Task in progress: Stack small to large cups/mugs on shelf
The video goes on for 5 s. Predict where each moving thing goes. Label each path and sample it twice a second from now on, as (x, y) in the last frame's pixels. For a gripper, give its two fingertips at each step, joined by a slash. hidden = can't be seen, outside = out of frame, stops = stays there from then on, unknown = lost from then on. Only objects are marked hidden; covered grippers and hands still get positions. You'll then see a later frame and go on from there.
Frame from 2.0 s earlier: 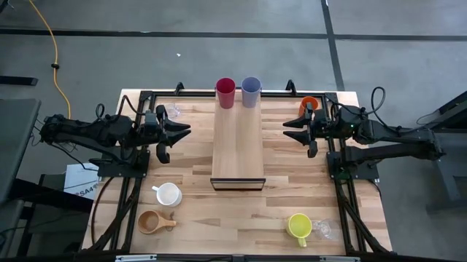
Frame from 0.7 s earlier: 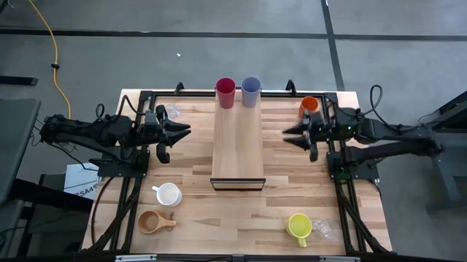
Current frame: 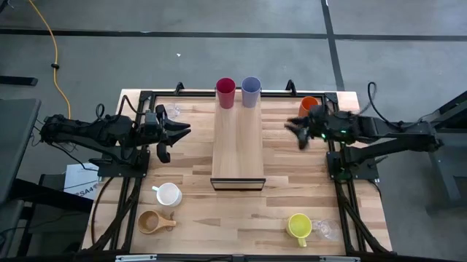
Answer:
orange cup: (308, 108) (308, 108) (308, 108) (308, 108) (308, 108) (311, 104) (308, 114) (301, 132) (282, 132) (277, 127) (266, 118)
robot's right gripper: (284, 123)/(288, 119) (306, 104)/(312, 105) (316, 105)/(322, 107) (313, 109)/(318, 111) (310, 111)/(316, 113) (317, 107)/(318, 107) (322, 108)/(322, 108) (309, 128)/(309, 128) (289, 122)/(289, 122) (288, 122)/(288, 122) (274, 110)/(274, 110)

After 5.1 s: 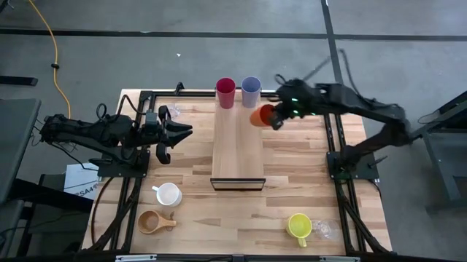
orange cup: (263, 116) (257, 111) stops
robot's right gripper: (272, 110)/(272, 110) (265, 107)/(265, 107) (262, 106)/(262, 106) (259, 106)/(263, 105) (258, 104)/(263, 102) (259, 103)/(264, 101) (264, 97)/(269, 95) (300, 110)/(300, 110) (277, 115)/(277, 115) (265, 111)/(265, 111) (263, 112)/(263, 112)

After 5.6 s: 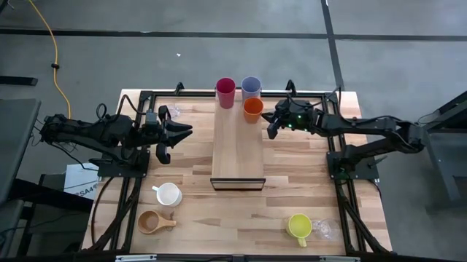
robot's left gripper: (193, 127)/(193, 131) (193, 127)/(193, 131) (193, 127)/(193, 131) (193, 127)/(193, 131) (193, 127)/(193, 131) (193, 127)/(193, 131) (193, 127)/(193, 133) (182, 135)/(187, 147) (168, 155)/(175, 163) (165, 179)/(171, 188) (163, 180)/(169, 190)
robot's right gripper: (261, 116)/(261, 116) (276, 119)/(276, 119) (289, 119)/(289, 119) (288, 120)/(288, 120) (288, 120)/(288, 120) (288, 119)/(288, 119) (288, 117)/(288, 117) (287, 119)/(287, 119) (286, 121)/(286, 121) stops

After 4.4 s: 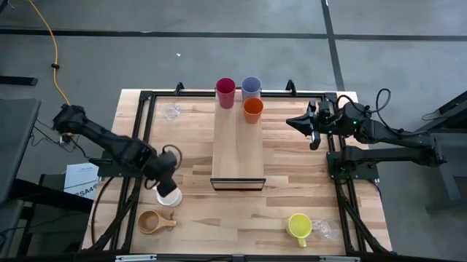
white mug: (169, 194) (169, 194) (169, 194) (170, 194) (171, 194) (186, 174) (201, 155) (218, 138) (221, 135) (222, 132) (223, 127)
robot's left gripper: (164, 177)/(170, 186) (163, 181)/(169, 191) (164, 179)/(169, 190) (163, 180)/(169, 190) (168, 183)/(169, 183) (173, 180)/(173, 180) (182, 136)/(182, 136) (210, 127)/(210, 127) (213, 127)/(213, 127) (212, 122)/(212, 122) (211, 110)/(211, 110)

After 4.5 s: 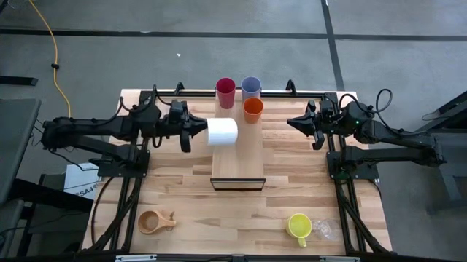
white mug: (222, 132) (223, 127) (223, 122) (224, 118) (225, 117) stops
robot's left gripper: (212, 122)/(212, 122) (211, 110)/(211, 110) (217, 111)/(217, 111) (217, 110)/(217, 110) (218, 110)/(219, 111) (217, 106)/(223, 112) (214, 94)/(221, 101) (191, 100)/(193, 107) (186, 119)/(186, 127) stops

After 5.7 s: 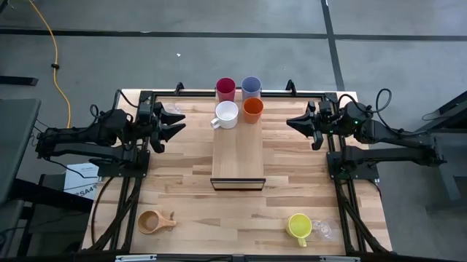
clear plastic cup: (171, 112) hidden (171, 112) (171, 112) (171, 112) (171, 112) (167, 108) (172, 93) (182, 87) (204, 119) (209, 135)
robot's left gripper: (185, 117)/(186, 124) (180, 110)/(186, 112) (164, 109)/(172, 112) (169, 107)/(176, 111) (170, 110)/(176, 115) (169, 111)/(174, 114) (171, 110)/(171, 110) (171, 79)/(171, 79) (179, 90)/(179, 90) (201, 128)/(201, 128) (202, 140)/(202, 140)

